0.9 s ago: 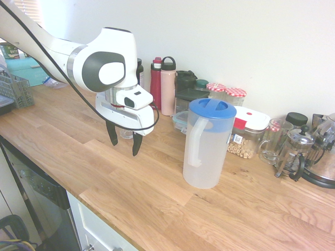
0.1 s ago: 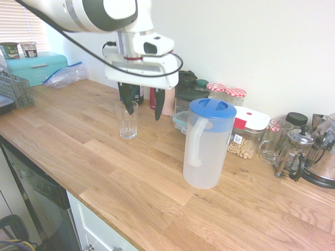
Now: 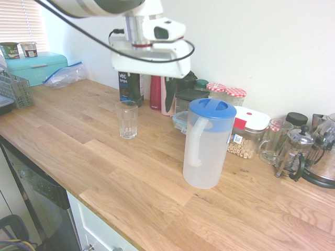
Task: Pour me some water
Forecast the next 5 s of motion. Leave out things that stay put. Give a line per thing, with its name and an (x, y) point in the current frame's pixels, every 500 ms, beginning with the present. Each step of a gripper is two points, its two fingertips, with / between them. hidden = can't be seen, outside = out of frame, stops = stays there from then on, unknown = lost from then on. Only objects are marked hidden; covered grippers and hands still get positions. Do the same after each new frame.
translucent pitcher with blue lid: (207, 143) (207, 143) (207, 143) (207, 143) (208, 143) (206, 141) (185, 127) (162, 112) (139, 97) (139, 112) (142, 118)
gripper: (164, 111)/(139, 106) (203, 105)/(173, 98) (216, 133)/(186, 123) (214, 138)/(189, 129) (207, 137)/(193, 133) (201, 135)/(198, 134) (205, 105)/(201, 104) (167, 68)/(164, 68) (141, 77)/(137, 78) (141, 88)/(138, 89) (144, 90)/(142, 91)

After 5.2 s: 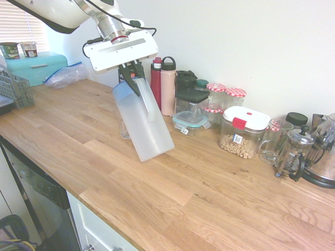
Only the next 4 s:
translucent pitcher with blue lid: (143, 119) (144, 116) (149, 115) (150, 111) (164, 107) (194, 119) (216, 123) (220, 131) (219, 141)
gripper: (144, 89)/(141, 90) (144, 85)/(141, 86) (148, 85)/(146, 86) (150, 82)/(148, 83) (172, 67)/(169, 68) (200, 107)/(197, 107) (213, 117)/(210, 116) (217, 132)/(214, 131) (215, 139)/(212, 138)

